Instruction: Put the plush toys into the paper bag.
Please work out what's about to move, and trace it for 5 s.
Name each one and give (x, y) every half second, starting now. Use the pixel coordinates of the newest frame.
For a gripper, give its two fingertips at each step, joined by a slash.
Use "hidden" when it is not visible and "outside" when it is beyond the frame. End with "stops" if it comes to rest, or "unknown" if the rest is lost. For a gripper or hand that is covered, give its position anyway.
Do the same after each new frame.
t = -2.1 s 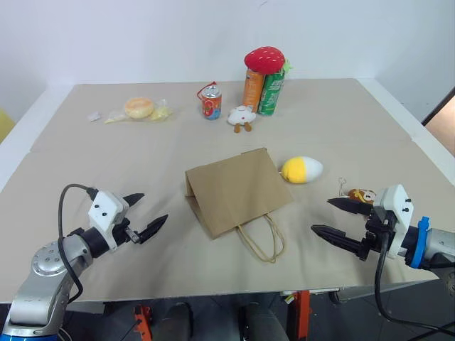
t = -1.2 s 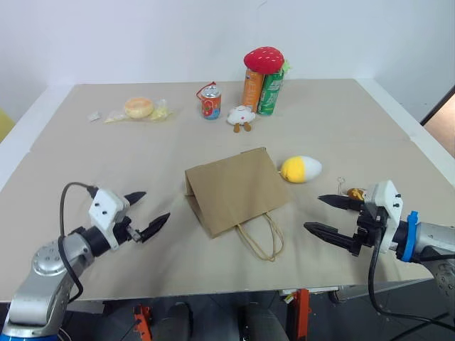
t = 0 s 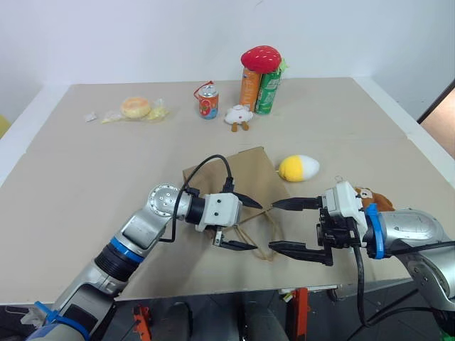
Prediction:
brown paper bag: (235, 190) (235, 190) (233, 183) (229, 172) (231, 170) (231, 172) (231, 170) (232, 169) (228, 169) (226, 165) (225, 164)
left gripper: (262, 207)/(257, 247) (265, 210)/(260, 249) (258, 196)/(256, 217) (250, 169)/(253, 174) (248, 154)/(250, 157) (246, 135)/(248, 137) (249, 105)/(251, 108) (251, 110)/(253, 112) (230, 117)/(232, 119) (231, 124)/(233, 126) (235, 130)/(237, 132)
right gripper: (272, 205)/(268, 245) (274, 206)/(269, 244) (282, 197)/(274, 233) (285, 187)/(275, 212) (252, 178)/(249, 185) (238, 171)/(231, 191) (239, 180)/(230, 198) (241, 178)/(231, 196) (247, 172)/(236, 193) (267, 164)/(250, 185) (301, 153)/(280, 168)

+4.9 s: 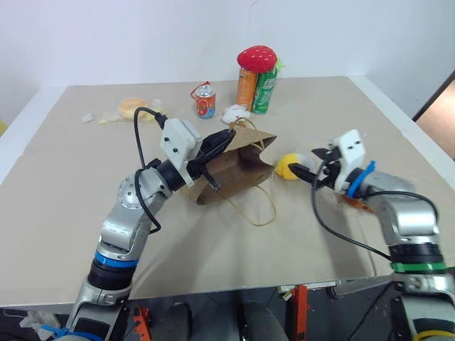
yellow and white plush toy: (295, 166) (287, 167) (276, 168) (238, 168) (233, 171) (220, 165) (221, 165) (221, 164) (218, 164) stops
brown squirrel plush toy: (367, 200) (367, 200) (367, 200) hidden (371, 200) (369, 199) (372, 199) (287, 180) (243, 160) (235, 159) (235, 165)
left gripper: (234, 130)/(235, 132) (233, 129)/(235, 132) (231, 129)/(234, 131) (233, 127)/(235, 129) (233, 124)/(235, 126) (232, 125)/(234, 127) (234, 126)/(236, 128) (234, 124)/(236, 126) (234, 120)/(236, 122) (232, 118)/(234, 120) (229, 119)/(231, 121)
right gripper: (311, 151)/(288, 166) (290, 155)/(275, 168) (276, 157)/(269, 167) (236, 160)/(229, 168) (263, 146)/(246, 170) (356, 148)/(331, 164) (360, 182)/(352, 190) (282, 173)/(275, 183) (240, 157)/(234, 164) (248, 159)/(233, 174) (262, 180)/(248, 195)

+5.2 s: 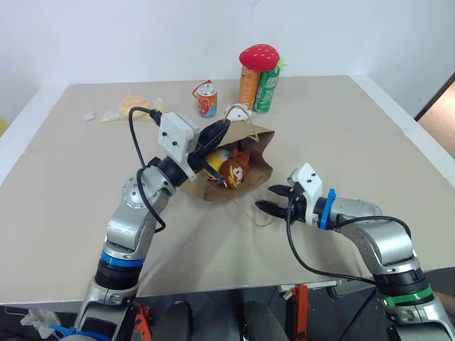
brown paper bag: (227, 161) (239, 164) (242, 168) (233, 170) (233, 171) (232, 172) (232, 172) (235, 172) (236, 172) (239, 182) (241, 199)
yellow and white plush toy: (218, 161) (235, 166) (245, 173) (240, 178) (239, 177) (238, 177) (237, 176) (236, 176) (237, 177) (237, 188) (238, 207)
brown squirrel plush toy: (235, 167) (247, 158) (247, 154) (227, 160) (226, 160) (225, 160) (225, 160) (227, 162) (229, 163) (233, 171) (241, 185)
left gripper: (228, 119)/(230, 121) (225, 113)/(227, 115) (222, 111)/(224, 114) (217, 116)/(226, 124) (209, 136)/(223, 153) (200, 157)/(220, 181) (201, 167)/(223, 196) (213, 167)/(234, 196) (217, 166)/(237, 189) (214, 171)/(228, 186) (211, 181)/(219, 191)
right gripper: (268, 188)/(255, 203) (280, 152)/(276, 159) (284, 131)/(282, 135) (272, 136)/(264, 148) (263, 160)/(258, 169) (254, 184)/(251, 189) (238, 191)/(236, 194) (230, 188)/(229, 191) (229, 186)/(227, 189) (253, 171)/(250, 181) (293, 147)/(288, 169)

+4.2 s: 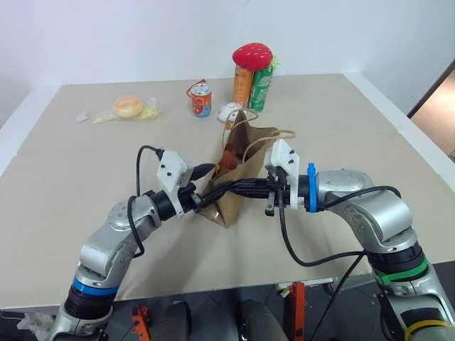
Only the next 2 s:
brown paper bag: (237, 171) (240, 189) (243, 206) (243, 219) (239, 222)
yellow and white plush toy: (237, 177) (238, 196) (239, 214) (238, 228) (237, 233)
brown squirrel plush toy: (228, 163) (236, 177) (244, 191) (245, 203) (237, 208)
left gripper: (215, 166)/(234, 184) (213, 175)/(225, 188) (210, 185)/(216, 192) (196, 182)/(202, 194) (164, 148)/(176, 174)
right gripper: (229, 185)/(227, 188) (269, 161)/(265, 176) (309, 137)/(303, 165) (321, 132)/(316, 163) (317, 136)/(311, 166)

